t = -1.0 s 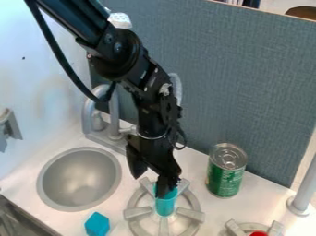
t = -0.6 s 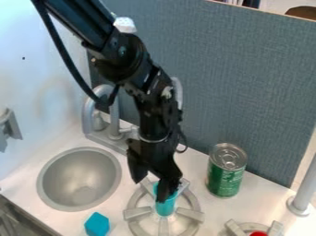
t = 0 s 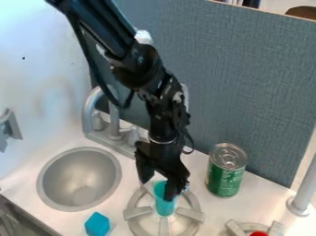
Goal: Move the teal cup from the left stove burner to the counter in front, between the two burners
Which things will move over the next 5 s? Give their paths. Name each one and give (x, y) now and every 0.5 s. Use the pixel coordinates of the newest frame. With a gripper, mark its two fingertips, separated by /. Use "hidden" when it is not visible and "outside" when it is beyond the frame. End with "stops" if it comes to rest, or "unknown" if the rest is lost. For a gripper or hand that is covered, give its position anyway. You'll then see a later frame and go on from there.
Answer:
teal cup: (165, 199) (166, 199) (166, 199) (165, 199) (165, 200) (161, 199) (156, 196) (185, 216) (199, 234) hidden hidden
black robot gripper: (144, 183)/(168, 201) (152, 189)/(176, 208) (157, 190)/(181, 209) (161, 196)/(180, 212) (166, 204)/(178, 214) (164, 204)/(171, 211) (157, 200)/(161, 204) (188, 220)/(193, 222) (207, 234)/(212, 234) (202, 231)/(213, 234) (189, 223)/(209, 234)

